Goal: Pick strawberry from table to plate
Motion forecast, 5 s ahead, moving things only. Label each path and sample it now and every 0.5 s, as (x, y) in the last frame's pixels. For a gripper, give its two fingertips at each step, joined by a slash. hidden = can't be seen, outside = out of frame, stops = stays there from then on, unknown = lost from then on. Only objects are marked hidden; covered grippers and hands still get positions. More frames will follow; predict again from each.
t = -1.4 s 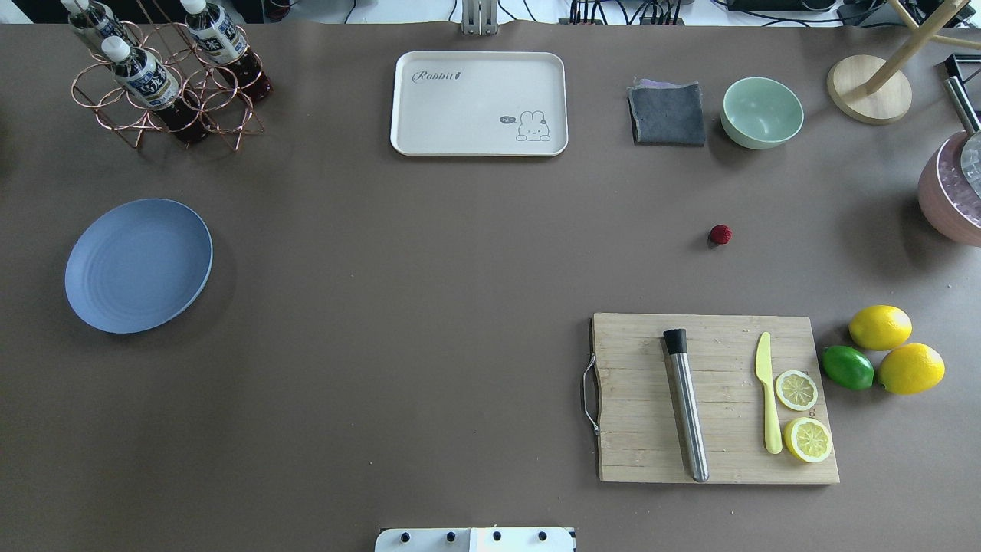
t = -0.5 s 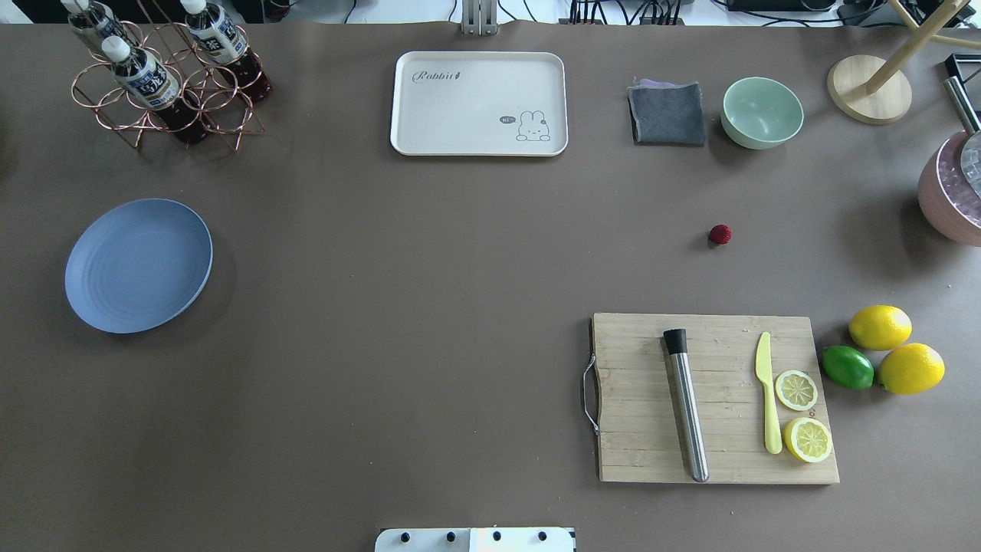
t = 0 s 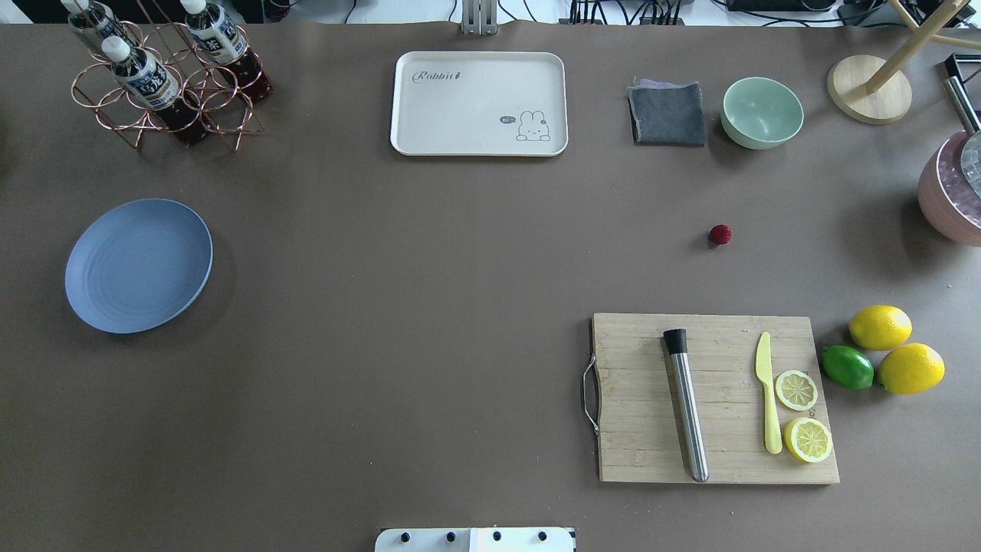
robot's left gripper: outside outside outside outside outside outside outside outside outside outside/(35, 247) (37, 239)/(79, 240)

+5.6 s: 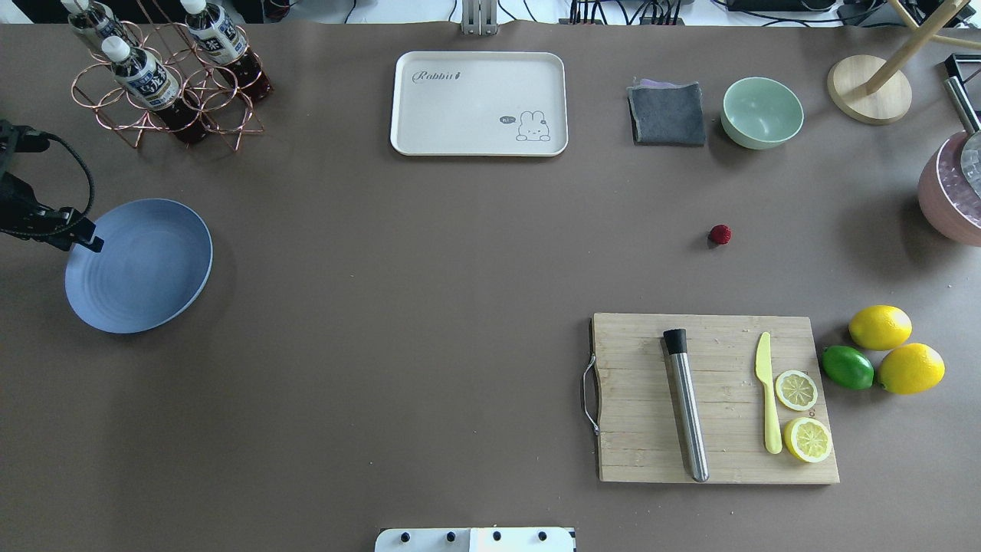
blue round plate: (139, 265) (140, 264) (148, 257) (194, 231) (297, 224) (390, 248) (436, 276) (448, 285) stops
small red strawberry: (720, 235) (720, 235) (720, 235) (720, 235) (720, 235) (720, 235) (720, 235) (720, 235) (716, 236) (659, 248) (563, 270)
robot's left gripper: (68, 245)/(101, 246) (73, 248)/(99, 250) (87, 250)/(91, 250) (118, 238)/(120, 237) (222, 227)/(224, 227) (328, 258)/(330, 257) (366, 284)/(368, 283) (373, 292)/(382, 289) (354, 296)/(403, 278) (336, 275)/(385, 253) (207, 217)/(255, 202)
robot's right gripper: outside outside outside (946, 190)/outside (818, 201)/(868, 191) (738, 216)/(788, 206) (698, 223)/(744, 213) (696, 234)/(734, 225) (703, 234)/(720, 230) (659, 214)/(675, 212) (538, 226)/(556, 227)

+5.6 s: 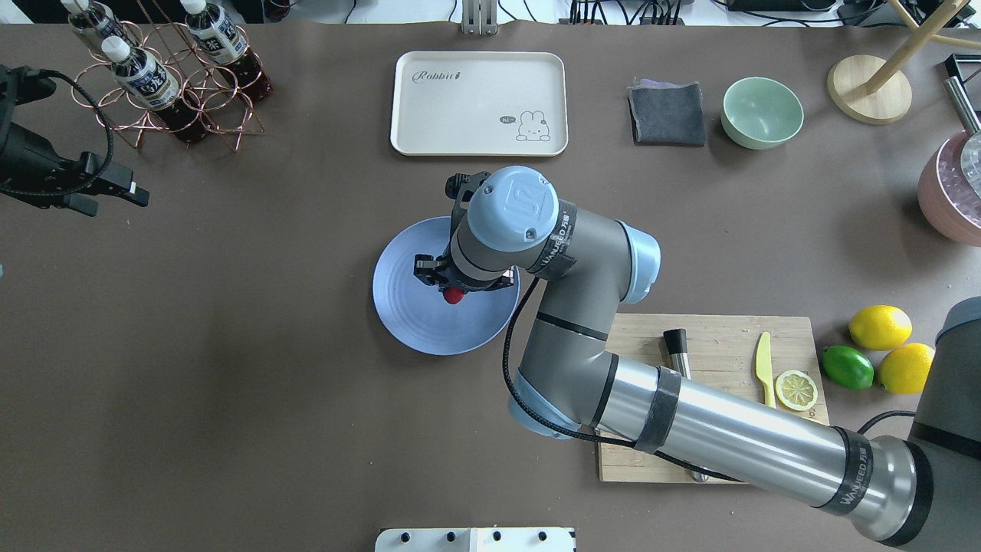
robot's left gripper: (100, 209)/(147, 201) (79, 218)/(126, 211) (77, 219)/(125, 212) (62, 203)/(111, 195) outside outside outside outside outside outside outside
robot's right gripper: (445, 285)/(463, 287) (435, 287)/(453, 289) (427, 287)/(460, 291) (449, 239)/(504, 246) (646, 153)/(713, 150) (865, 120)/(925, 104) outside outside outside outside outside

